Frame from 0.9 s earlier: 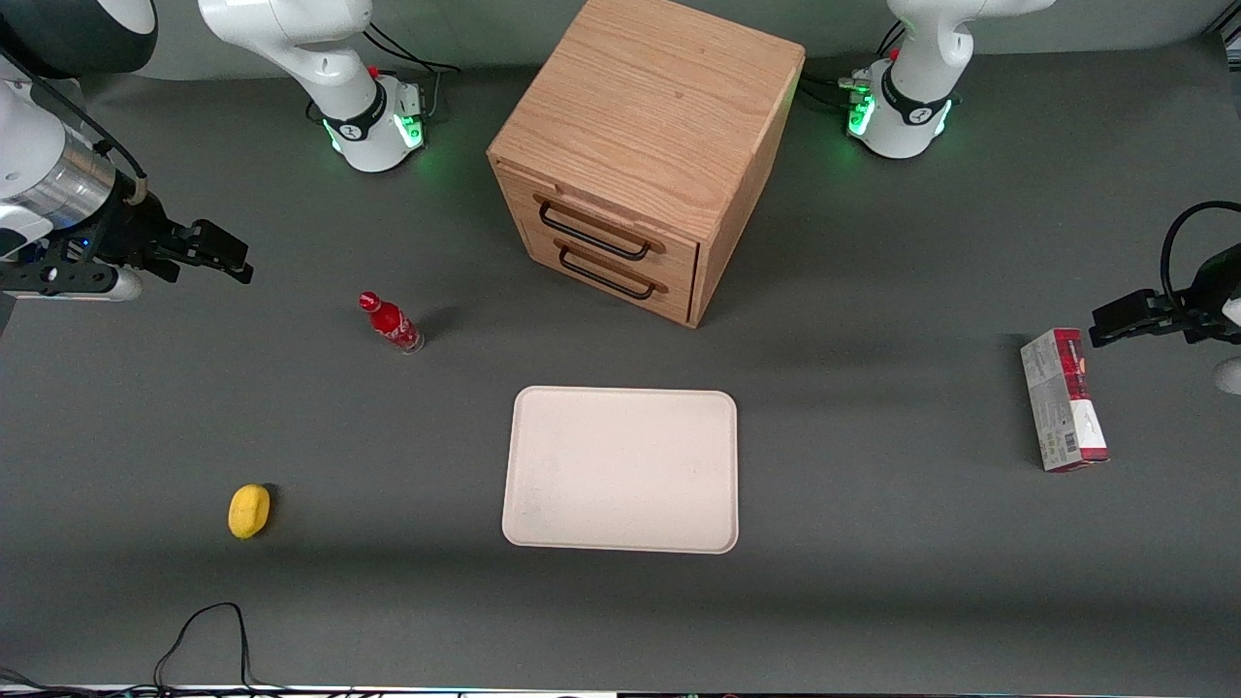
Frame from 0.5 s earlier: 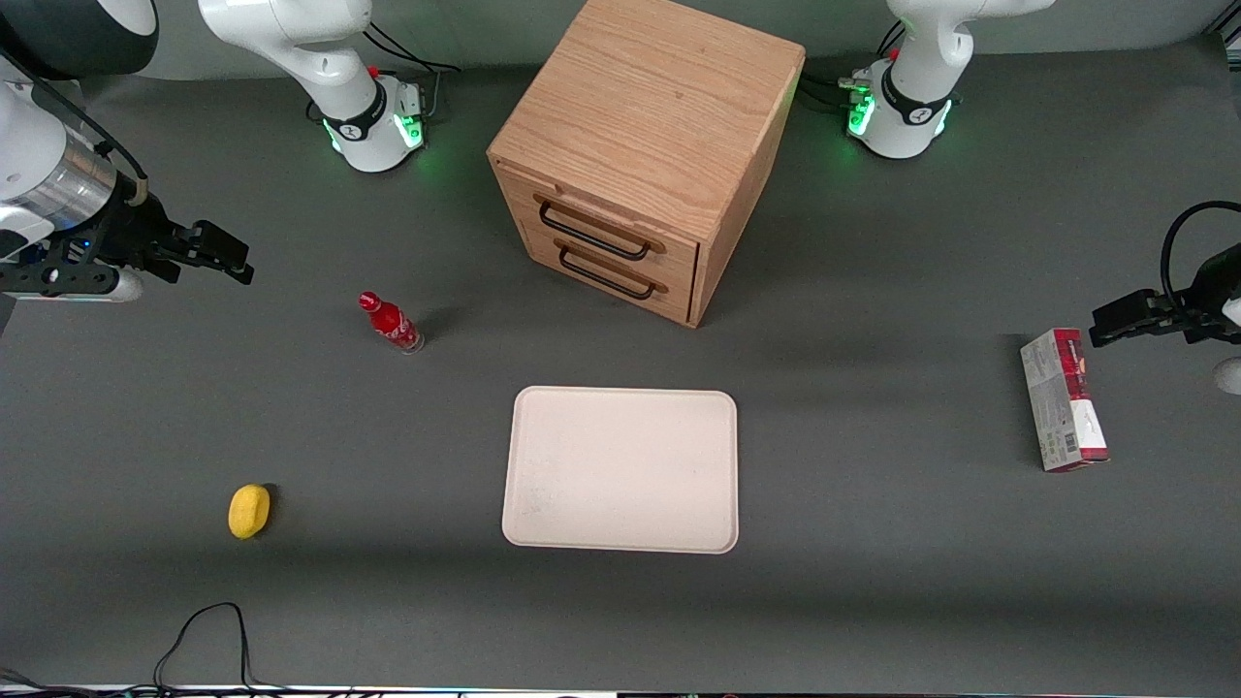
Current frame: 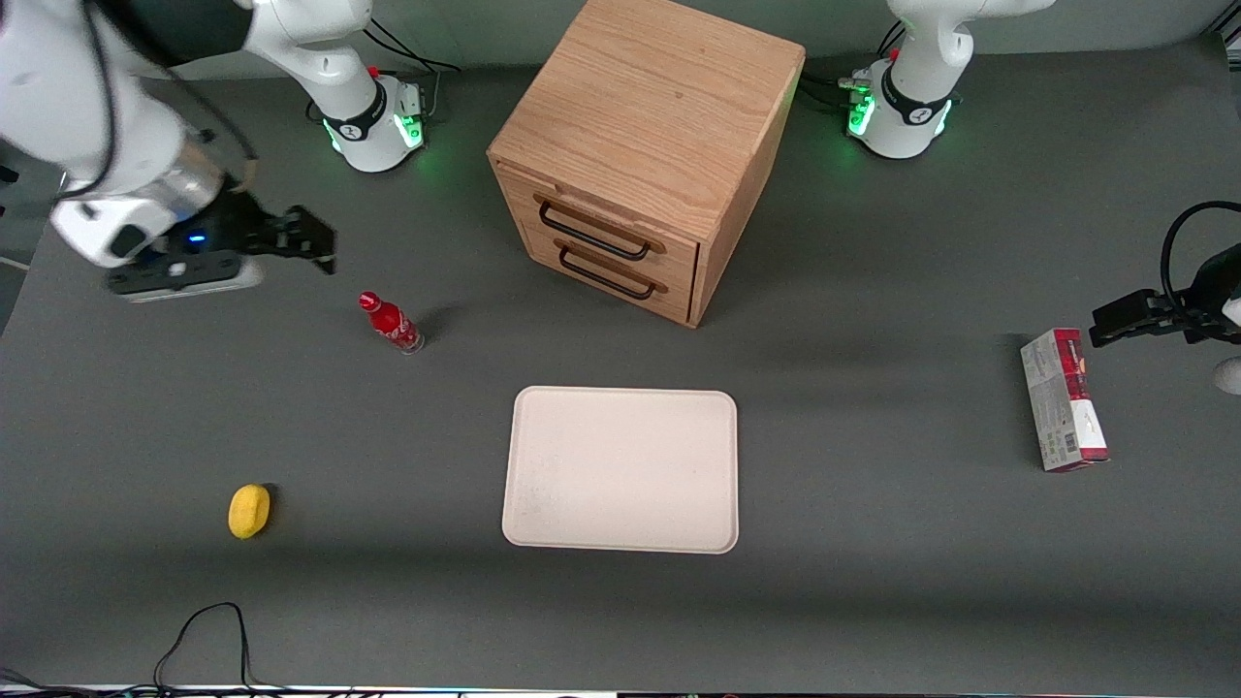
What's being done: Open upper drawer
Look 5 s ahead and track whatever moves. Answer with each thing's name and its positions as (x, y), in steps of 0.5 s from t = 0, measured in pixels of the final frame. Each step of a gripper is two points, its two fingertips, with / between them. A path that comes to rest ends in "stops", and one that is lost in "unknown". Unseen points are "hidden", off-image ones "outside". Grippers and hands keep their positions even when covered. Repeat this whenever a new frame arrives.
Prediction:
upper wooden drawer with black handle: (630, 161) (630, 161) (630, 161) (630, 161) (630, 161) (630, 162) (618, 185) (598, 224) (575, 266) (560, 291) (558, 295)
gripper: (259, 280)/(330, 269) (426, 257)/(490, 219) (528, 243)/(569, 188) (554, 269)/(585, 213) (570, 278)/(600, 225) (565, 289)/(595, 237) (551, 314)/(582, 263) (519, 365)/(550, 314) (488, 410)/(522, 358) (470, 438)/(506, 386) (468, 443)/(504, 390)

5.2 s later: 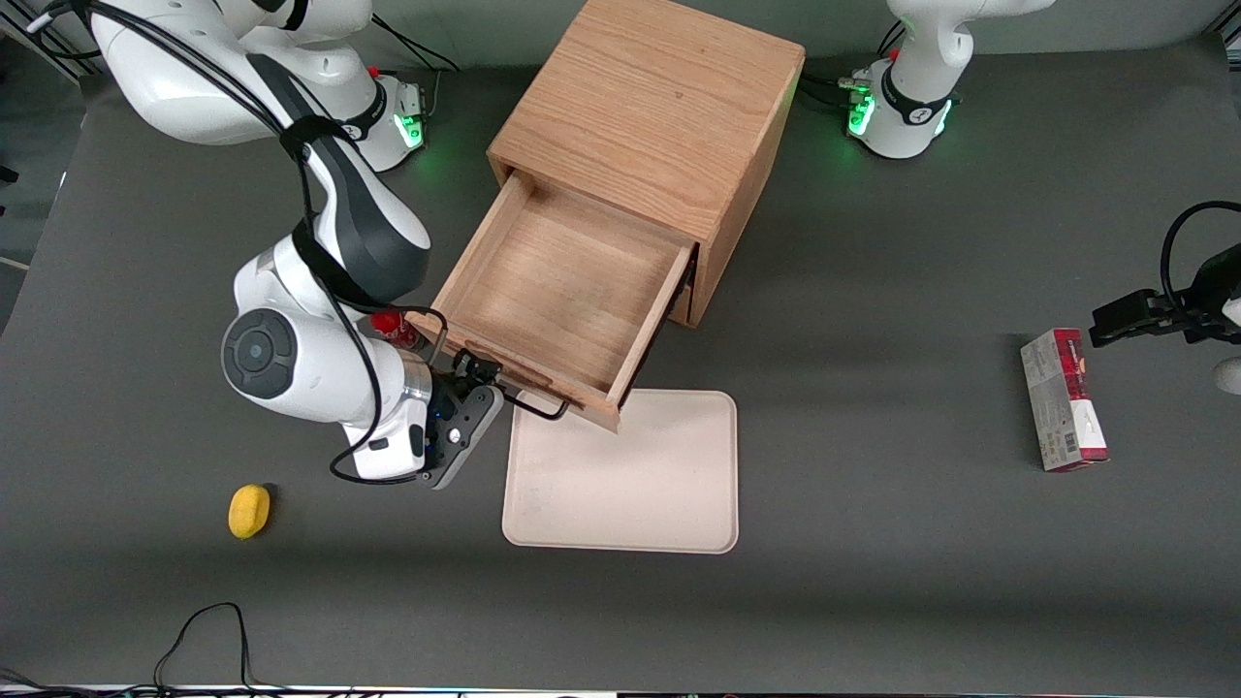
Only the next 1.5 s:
gripper: (463, 444)/(501, 390) (335, 451)/(390, 397) (196, 341)/(264, 316) (144, 243)/(214, 230)

